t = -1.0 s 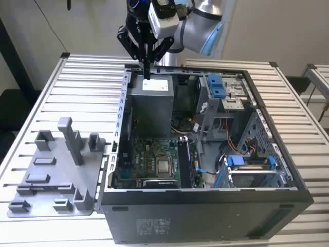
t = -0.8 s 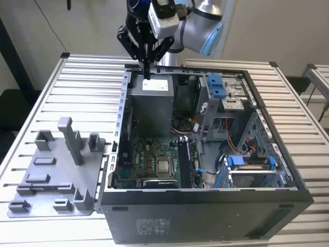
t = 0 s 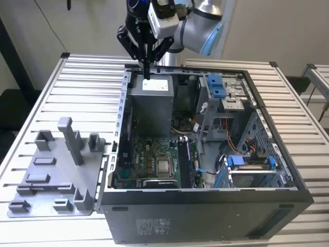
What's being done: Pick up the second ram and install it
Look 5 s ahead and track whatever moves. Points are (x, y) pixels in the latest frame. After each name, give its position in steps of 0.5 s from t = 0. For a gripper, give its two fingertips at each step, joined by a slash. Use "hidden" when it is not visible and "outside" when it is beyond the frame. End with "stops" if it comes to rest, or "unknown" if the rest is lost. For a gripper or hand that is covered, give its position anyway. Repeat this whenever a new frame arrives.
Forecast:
black two-finger robot gripper: (145, 79)/(149, 79) (142, 79)/(145, 79) (138, 79)/(141, 78) (134, 79)/(137, 78) (130, 79)/(133, 78) (124, 79)/(127, 78) (117, 79)/(120, 78) (109, 78)/(112, 78) (102, 78)/(105, 78) (94, 78)/(98, 78) (87, 78)/(90, 78)

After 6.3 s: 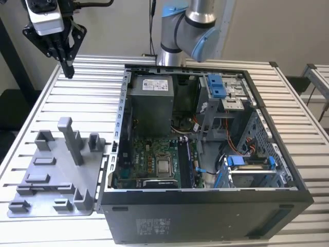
black two-finger robot gripper: (68, 78)/(71, 77) (61, 78)/(64, 77) (54, 78)/(57, 77) (46, 78)/(49, 77) (39, 78)/(42, 77) (37, 78)/(40, 77) (35, 80)/(38, 78) (32, 85)/(35, 84) (29, 91)/(32, 90) (25, 98)/(28, 97) (20, 106)/(23, 104)

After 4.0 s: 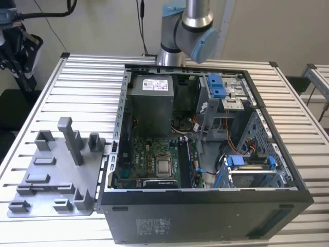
black two-finger robot gripper: (29, 91)/(32, 90) (25, 98)/(28, 97) (20, 106)/(23, 104) (17, 112)/(20, 111) (16, 114)/(19, 113) (15, 116)/(18, 115) (13, 118)/(17, 117) stops

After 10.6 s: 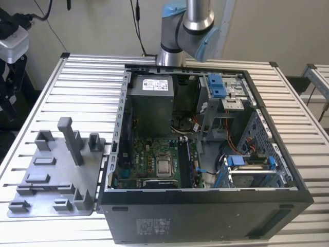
black two-finger robot gripper: (11, 121)/(14, 118) (11, 121)/(14, 118) (11, 121)/(14, 118) (12, 121)/(14, 118) (12, 121)/(14, 118) (12, 121)/(14, 118) (11, 123)/(16, 118) (11, 125)/(17, 117) (9, 128)/(19, 116) (8, 130)/(22, 114) (8, 131)/(23, 114)

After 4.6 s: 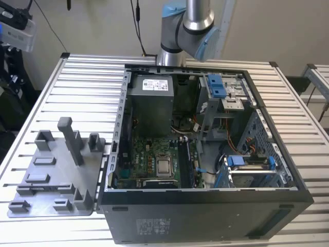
black two-finger robot gripper: (8, 131)/(22, 114) (8, 131)/(23, 114) (9, 132)/(23, 114) (9, 132)/(24, 115) (10, 133)/(25, 115) (11, 134)/(26, 116) (12, 136)/(26, 117) (12, 137)/(26, 119) (13, 138)/(27, 120) (14, 139)/(27, 121) (14, 141)/(28, 123)

